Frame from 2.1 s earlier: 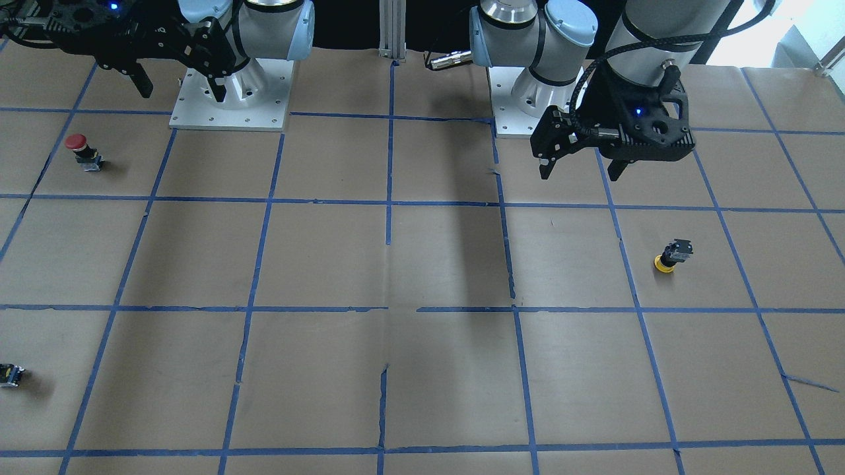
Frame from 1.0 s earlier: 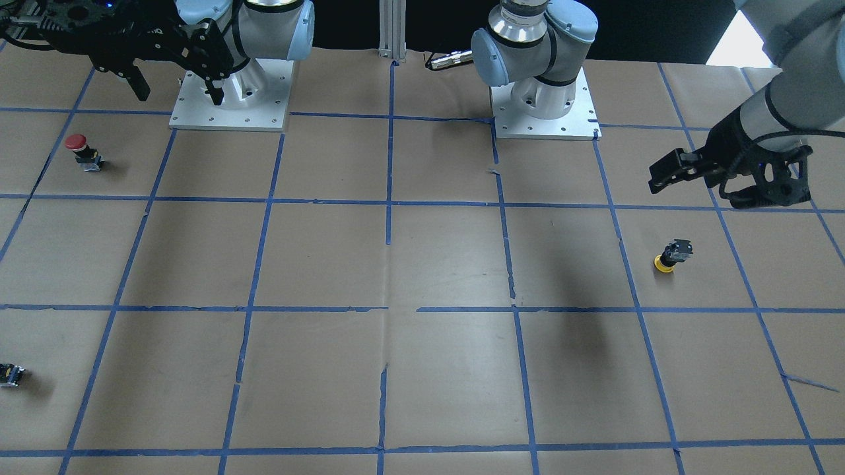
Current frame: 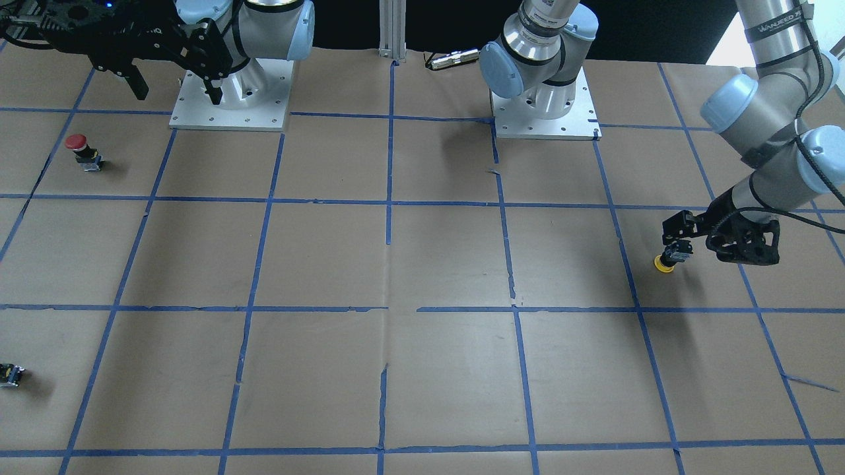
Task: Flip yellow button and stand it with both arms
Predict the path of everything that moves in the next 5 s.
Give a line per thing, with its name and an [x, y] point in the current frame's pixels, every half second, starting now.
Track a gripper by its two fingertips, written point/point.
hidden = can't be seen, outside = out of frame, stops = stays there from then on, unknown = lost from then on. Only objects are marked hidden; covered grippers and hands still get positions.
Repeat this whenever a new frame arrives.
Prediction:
yellow push button: [673, 256] [673, 256] [635, 248] [560, 232] [485, 216] [433, 187] [384, 155] [350, 129] [331, 108] stops
robot's left gripper: [708, 244]/[665, 240] [697, 246]/[664, 243] [688, 247]/[669, 245] [617, 234]/[604, 228] [506, 214]/[499, 202] [456, 200]/[454, 185] [407, 172]/[409, 153] [351, 120]/[357, 96] [345, 115]/[351, 90] stops
robot's right gripper: [216, 102]/[149, 98] [218, 102]/[151, 97] [219, 101]/[152, 97] [220, 103]/[153, 100] [219, 106]/[152, 102] [214, 107]/[149, 102] [242, 114]/[197, 108] [273, 113]/[243, 109] [276, 80]/[250, 83] [298, 60]/[275, 70] [305, 85]/[286, 89]

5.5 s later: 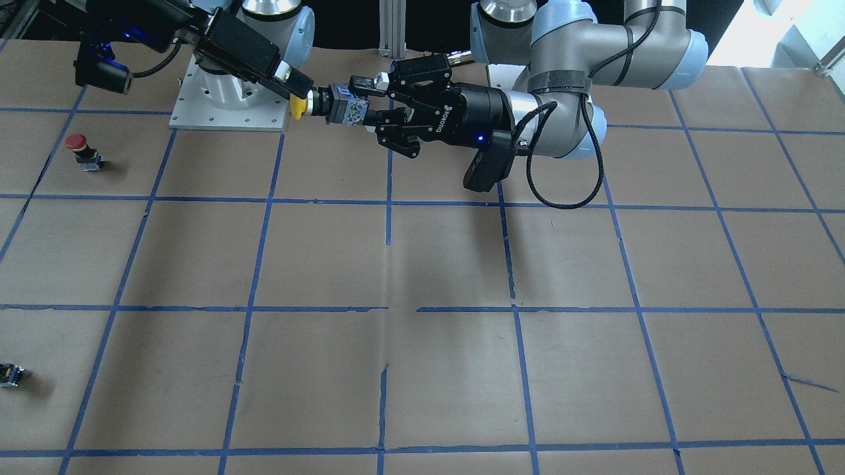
yellow push button: [330, 106] [330, 106] [330, 107] [330, 106] [330, 105] [327, 108] [275, 130] [198, 162] [121, 193] [87, 215] [58, 235]
robot's left gripper: [343, 112]/[349, 85] [343, 112]/[349, 86] [343, 113]/[349, 88] [343, 113]/[349, 88] [343, 109]/[349, 83] [344, 113]/[352, 77] [348, 110]/[360, 53] [376, 130]/[349, 83] [479, 147]/[430, 134] [562, 160]/[504, 157] [576, 167]/[517, 165]
robot's right gripper: [310, 90]/[296, 92] [312, 91]/[301, 91] [311, 94]/[301, 94] [311, 96]/[300, 96] [311, 103]/[303, 101] [308, 104]/[301, 101] [266, 124]/[261, 119] [176, 161]/[166, 155] [118, 193]/[101, 183] [80, 221]/[63, 208] [55, 239]/[40, 224]

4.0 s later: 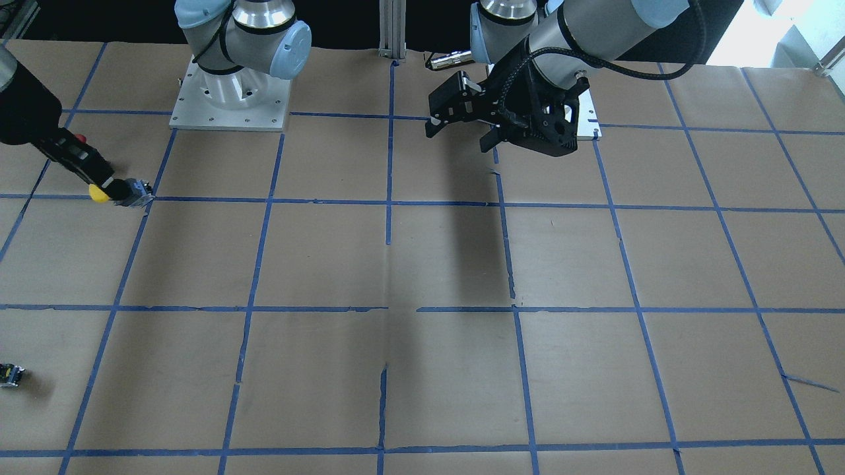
yellow push button: [121, 193] [87, 215] [58, 235] [45, 245] [49, 246] [53, 246] stops
robot's left gripper: [479, 147]/[430, 134] [562, 160]/[504, 157] [576, 167]/[517, 165] stops
robot's right gripper: [118, 193]/[101, 183] [80, 221]/[63, 208] [55, 239]/[40, 224] [45, 251]/[32, 234] [48, 251]/[38, 234] [51, 248]/[39, 227] [59, 237]/[33, 199] [81, 190]/[44, 158] [175, 131]/[120, 117] [239, 114]/[179, 108] [241, 115]/[181, 110]

